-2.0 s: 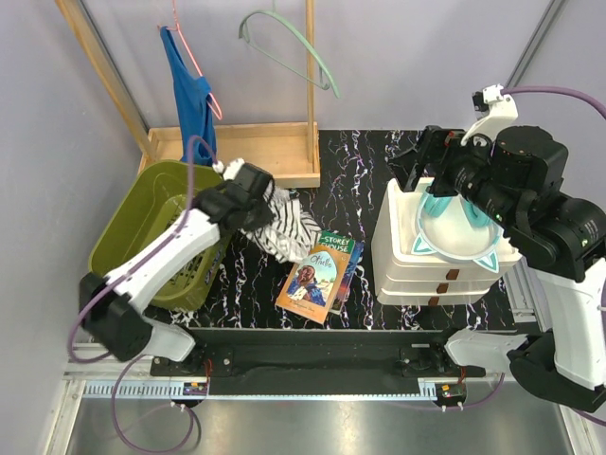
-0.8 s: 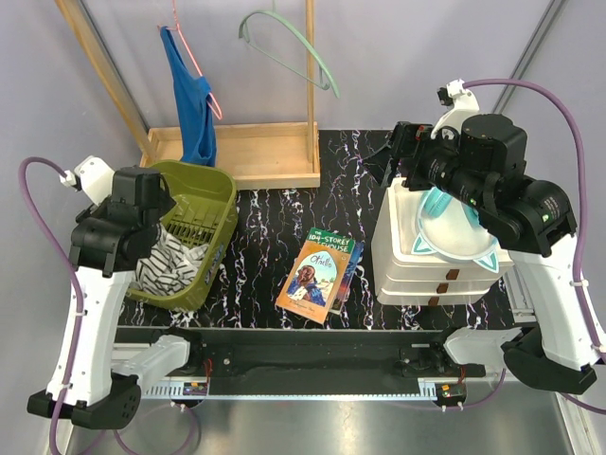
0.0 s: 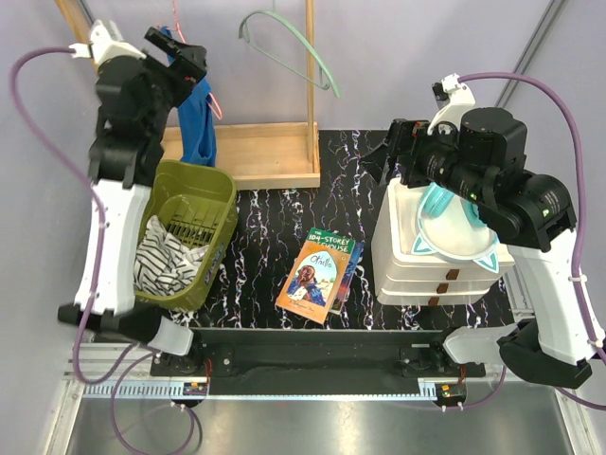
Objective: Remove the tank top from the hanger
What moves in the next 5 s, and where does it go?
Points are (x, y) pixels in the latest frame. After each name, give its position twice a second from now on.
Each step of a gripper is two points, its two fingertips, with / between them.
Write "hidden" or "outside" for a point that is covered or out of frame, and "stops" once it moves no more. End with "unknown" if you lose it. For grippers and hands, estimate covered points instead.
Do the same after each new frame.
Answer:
blue tank top: (193, 108) (193, 108) (193, 108) (196, 106) (219, 119) (253, 132) (264, 154) (262, 188) (261, 194) (263, 199) (282, 213)
pink wire hanger: (189, 63) (189, 63) (189, 62) (195, 59) (222, 71) (238, 68) (238, 90) (241, 137) (241, 146) (258, 165) (291, 178)
green plastic hanger: (289, 49) (289, 49) (289, 49) (289, 49) (288, 55) (277, 52) stops
robot's left gripper: (176, 76)/(198, 48) (175, 70)/(180, 50) (189, 62)/(192, 52) (197, 47)/(197, 47) (223, 54)/(223, 54) (239, 52)/(239, 52) (260, 95)/(260, 95) (252, 136)/(252, 136) (256, 145)/(256, 145) (234, 169)/(252, 160) (181, 156)/(199, 145)
robot's right gripper: (362, 160)/(398, 157) (363, 161)/(400, 157) (362, 160)/(398, 155) (363, 158)/(400, 154) (362, 159)/(399, 155) (357, 167)/(393, 163) (338, 164)/(372, 157) (262, 180)/(293, 167) (254, 209)/(272, 199) (277, 209)/(277, 209) (330, 234)/(330, 234)

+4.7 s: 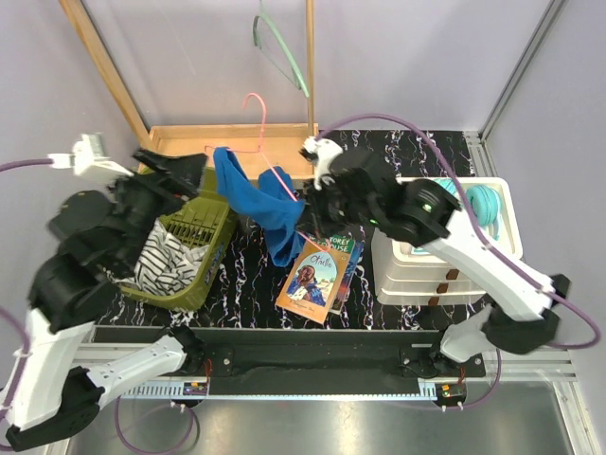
blue tank top: (265, 202) (291, 220) (293, 224) (296, 230) (300, 234) (300, 237) (281, 226) (295, 244) (295, 250) (288, 253) (288, 254)
pink wire hanger: (267, 175) (304, 180) (307, 185) (311, 192) (324, 196) (338, 190) (286, 142) (277, 140) (269, 151) (250, 152) (207, 129)
robot's left gripper: (183, 168)/(205, 155) (220, 175)/(245, 167) (241, 170)/(265, 168) (243, 166)/(262, 164) (243, 160)/(243, 160) (228, 162)/(228, 162) (222, 170)/(224, 169) (215, 153)/(235, 148) (278, 144)/(291, 137) (271, 144)/(271, 144) (238, 125)/(238, 125)
robot's right gripper: (299, 225)/(299, 225) (338, 235)/(338, 235) (340, 239)/(340, 239) (344, 247)/(344, 247) (357, 254)/(357, 254) (378, 253)/(378, 253) (317, 199)/(317, 199) (307, 198)/(307, 198) (298, 203)/(298, 203) (281, 207)/(281, 207) (271, 208)/(292, 197)

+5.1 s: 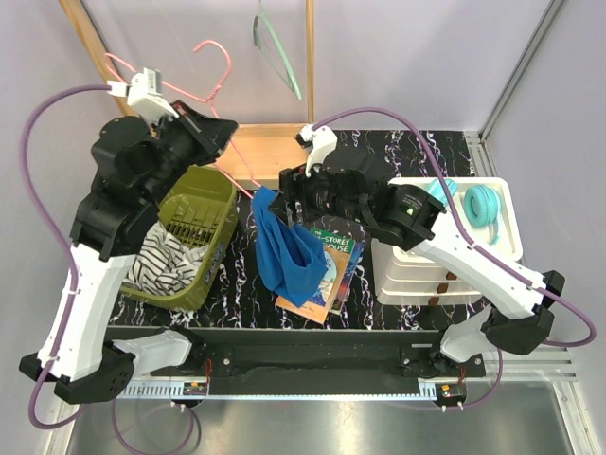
blue tank top: (288, 254) (279, 266) stops
pink wire hanger: (202, 126) (148, 123) (206, 147) (228, 156) (231, 160) (233, 160) (225, 102) (225, 53) (224, 53) (224, 79) (225, 85)
robot's left gripper: (233, 122)/(233, 122) (189, 115)/(189, 115) (244, 143)/(244, 143) (251, 143)/(251, 143) (249, 152)/(249, 152) (249, 151)/(249, 150) (199, 179)/(212, 167) (180, 207)/(193, 195) (188, 186)/(208, 174) (228, 119)/(243, 106) (246, 126)/(256, 117)
robot's right gripper: (271, 207)/(295, 195) (279, 216)/(312, 198) (274, 226)/(293, 208) (275, 231)/(287, 221) (278, 213)/(303, 194) (277, 219)/(277, 219) (257, 158)/(257, 158) (254, 116)/(254, 116) (243, 113)/(243, 113) (256, 146)/(256, 146) (259, 154)/(259, 154)

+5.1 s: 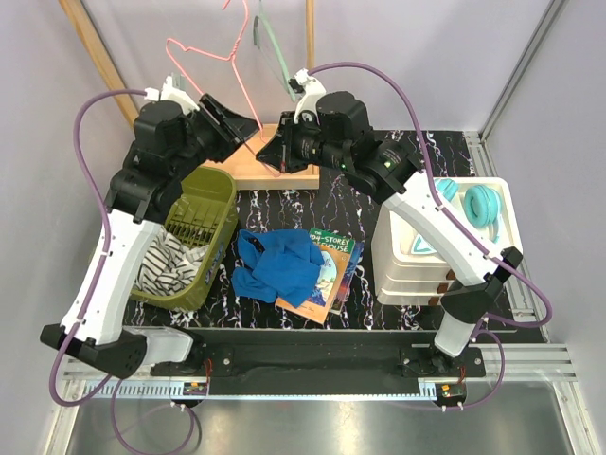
pink wire hanger: (225, 85) (225, 88) (219, 89) (205, 66) (209, 42) (219, 44) (212, 48) (214, 55) stops
robot's left gripper: (249, 133)/(259, 123) (234, 139)/(246, 126) (263, 124)/(265, 122) (245, 79)/(245, 79) (241, 41)/(241, 41) (244, 55)/(244, 44) (216, 89)/(225, 67) (223, 205)/(241, 195) (256, 264)/(288, 263) (243, 286)/(274, 272) (254, 274)/(276, 256)
robot's right gripper: (260, 156)/(260, 156) (260, 158)/(260, 158) (258, 162)/(258, 162) (273, 179)/(302, 170) (350, 178)/(385, 171) (349, 181)/(386, 176) (317, 193)/(352, 185) (279, 211)/(310, 203) (309, 208)/(342, 201) (320, 206)/(353, 200) (319, 209)/(352, 204)

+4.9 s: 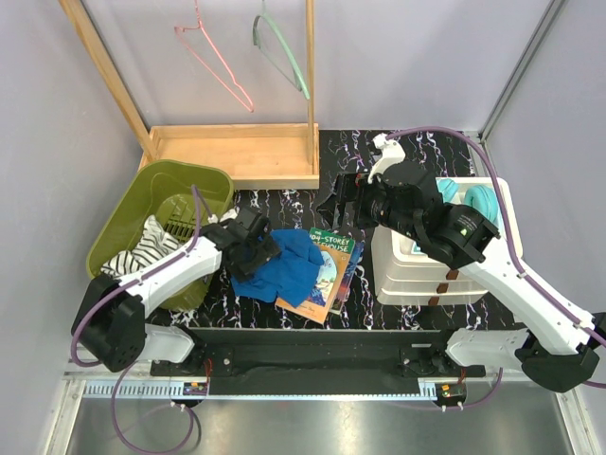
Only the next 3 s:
blue tank top: (278, 267) (280, 265) (254, 217) (144, 205) (140, 227) (164, 244) (172, 249)
robot's left gripper: (253, 275)/(276, 257) (264, 258)/(264, 258) (224, 181)/(224, 181) (62, 115)/(62, 115) (129, 150)/(129, 150) (146, 212)/(152, 201) (164, 216)/(187, 184)
robot's right gripper: (319, 209)/(352, 204) (322, 209)/(355, 205) (317, 208)/(350, 203) (306, 208)/(339, 200) (300, 209)/(332, 201) (293, 215)/(324, 207) (294, 214)/(325, 207)

